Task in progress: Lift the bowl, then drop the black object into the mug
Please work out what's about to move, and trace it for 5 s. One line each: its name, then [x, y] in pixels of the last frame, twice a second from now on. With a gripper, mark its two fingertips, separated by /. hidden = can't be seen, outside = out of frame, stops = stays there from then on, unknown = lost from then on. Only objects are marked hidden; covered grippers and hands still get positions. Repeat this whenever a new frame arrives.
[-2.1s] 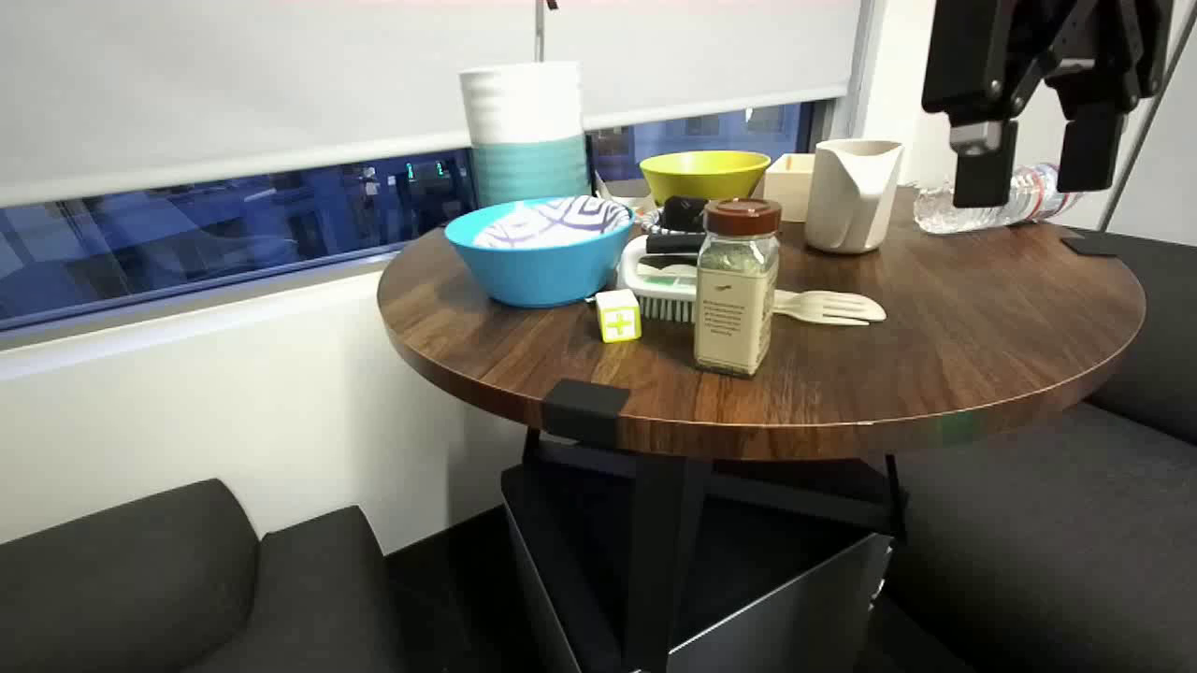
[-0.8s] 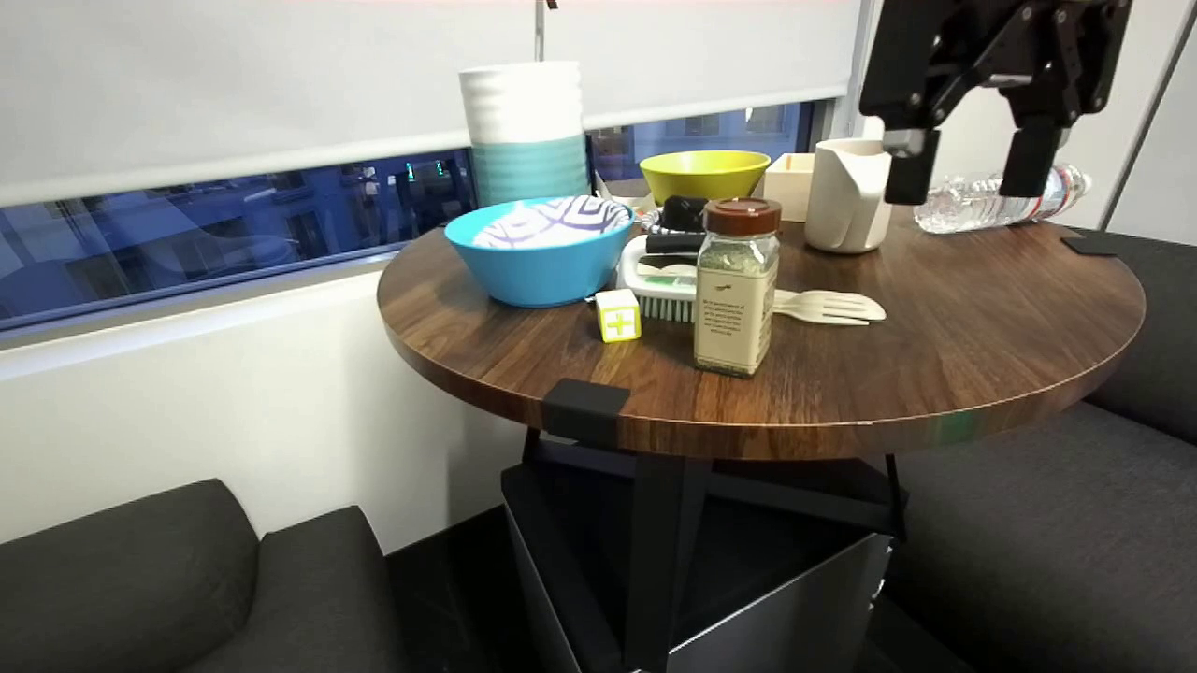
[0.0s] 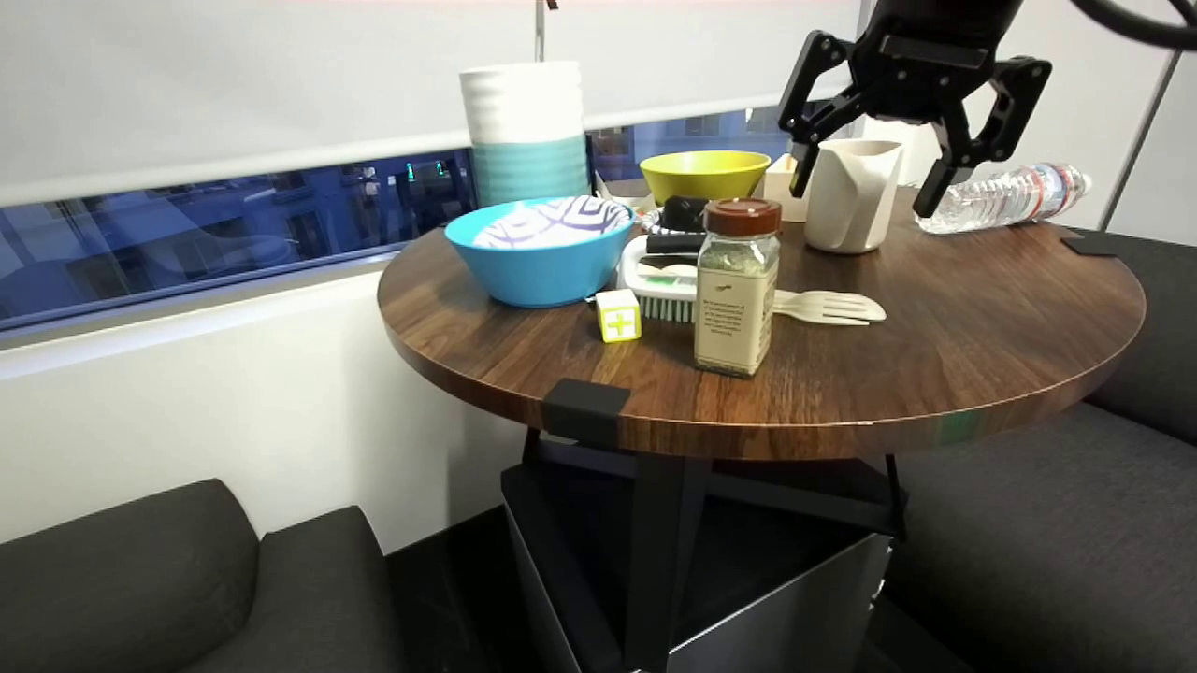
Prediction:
blue-patterned paper bowl: [713, 228] [713, 228] [713, 228] [713, 228] [713, 228] [713, 228] [712, 226] [710, 223] [709, 221] [704, 201] [701, 167]
small black object: [685, 217] [685, 217] [685, 217] [685, 217] [685, 217] [685, 217] [683, 216] [681, 216] [679, 215] [674, 198] [671, 158]
gripper: [916, 213]/[800, 196] [909, 214]/[795, 194] [879, 224]/[776, 199] [842, 240]/[749, 211] [822, 242]/[747, 213] [805, 249]/[742, 220] [788, 254]/[744, 233] [763, 242]/[758, 240] [756, 231]/[754, 230] [750, 218]/[748, 217] [746, 181]/[744, 180]

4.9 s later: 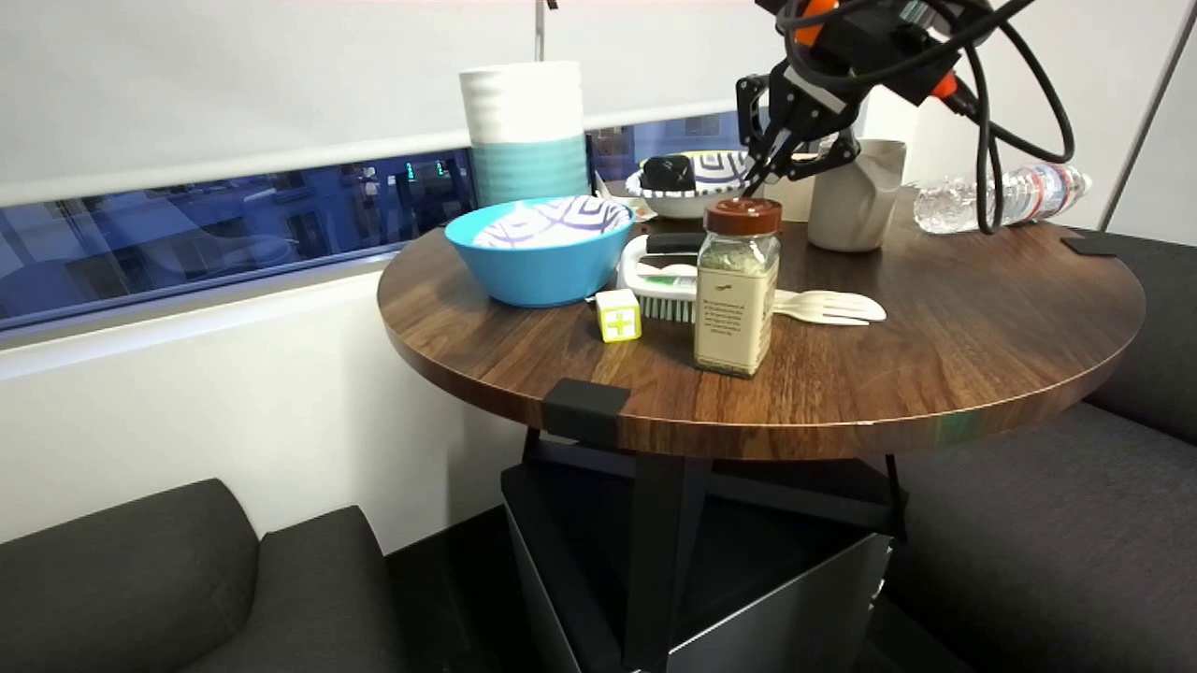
blue-patterned paper bowl: [698, 183] [712, 122] [739, 91] [768, 64] [818, 64] [867, 63] [907, 62] [923, 67] stops
small black object: [668, 176] [680, 111] [705, 78] [733, 49] [783, 58] [829, 68] [858, 79] [876, 88] [881, 93] stops
gripper: [744, 197]/[742, 195] [760, 137]/[758, 135] [815, 79]/[812, 77] [829, 76]/[827, 74] [875, 75]/[873, 73] [937, 61]/[934, 60] [971, 54]/[969, 54] [989, 54]/[986, 53] [993, 49]/[990, 49] [997, 45]/[994, 46] [992, 33]/[989, 33]

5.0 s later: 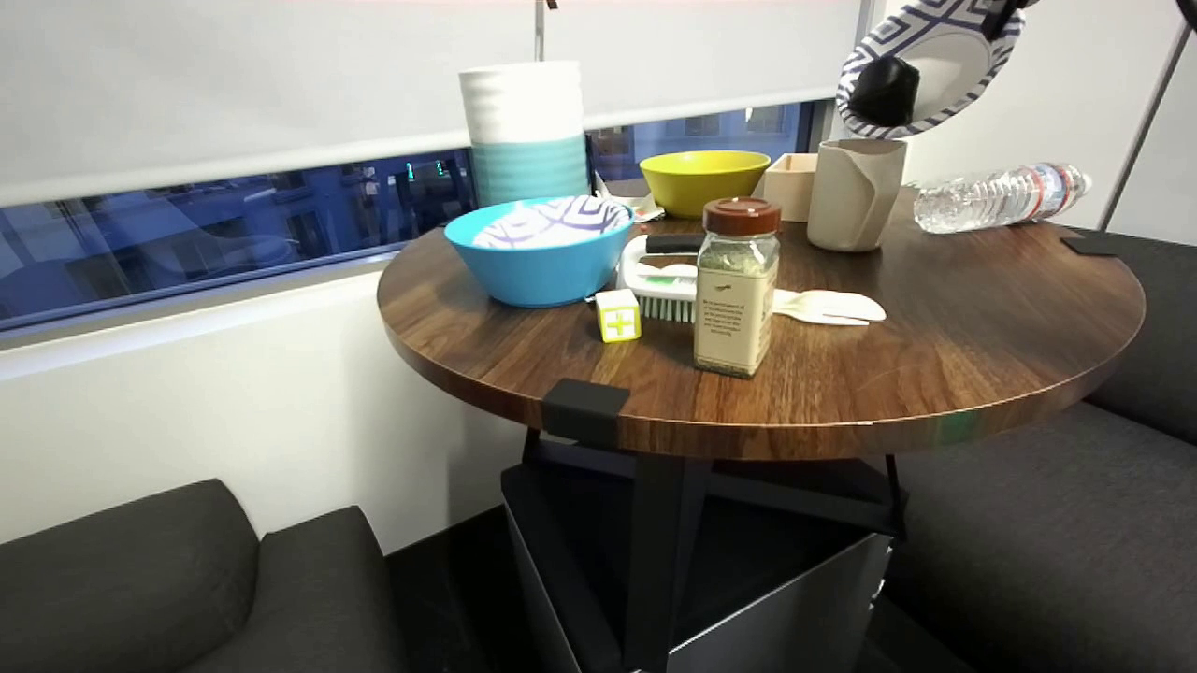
blue-patterned paper bowl: [930, 64] [930, 61] [933, 56] [935, 54] [930, 49] [927, 45] [924, 43] [919, 40] [915, 36] [914, 34] [903, 34]
small black object: [885, 93] [883, 92] [886, 92] [890, 91] [886, 88] [883, 85] [883, 85] [879, 93] [874, 115] [872, 127] hidden
gripper: [992, 33]/[989, 33] [990, 27]/[988, 27] [993, 20]/[990, 21] [994, 16]/[991, 17] [990, 13]/[987, 14] [986, 5]/[984, 6] [983, 5]/[980, 6] [974, 4]/[972, 5] stops

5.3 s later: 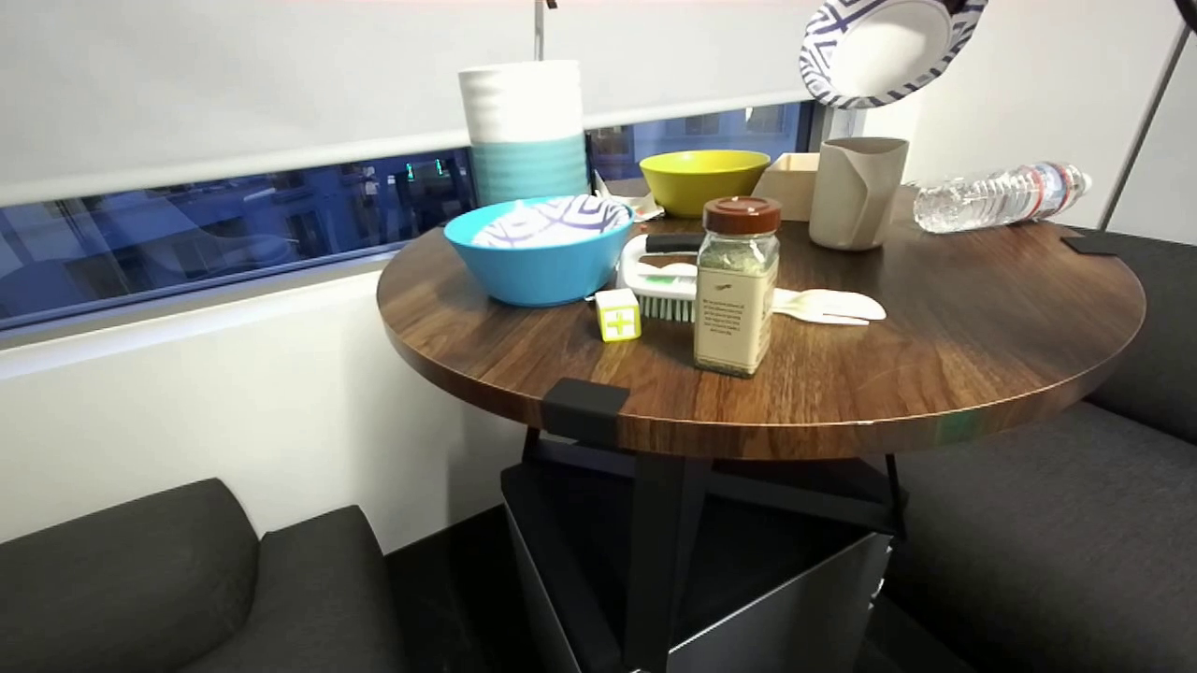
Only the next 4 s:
blue-patterned paper bowl: [892, 34] [884, 30] [870, 64] [878, 133] [894, 207] [901, 246] [909, 263] stops
gripper: [954, 7]/[951, 7] [953, 11]/[951, 11] [931, 66]/[929, 65] [951, 138]/[948, 136] [968, 207]/[965, 206] [978, 244]/[975, 243] [1010, 245]/[960, 233] [1071, 160]/[965, 143] [1064, 55]/[970, 42]

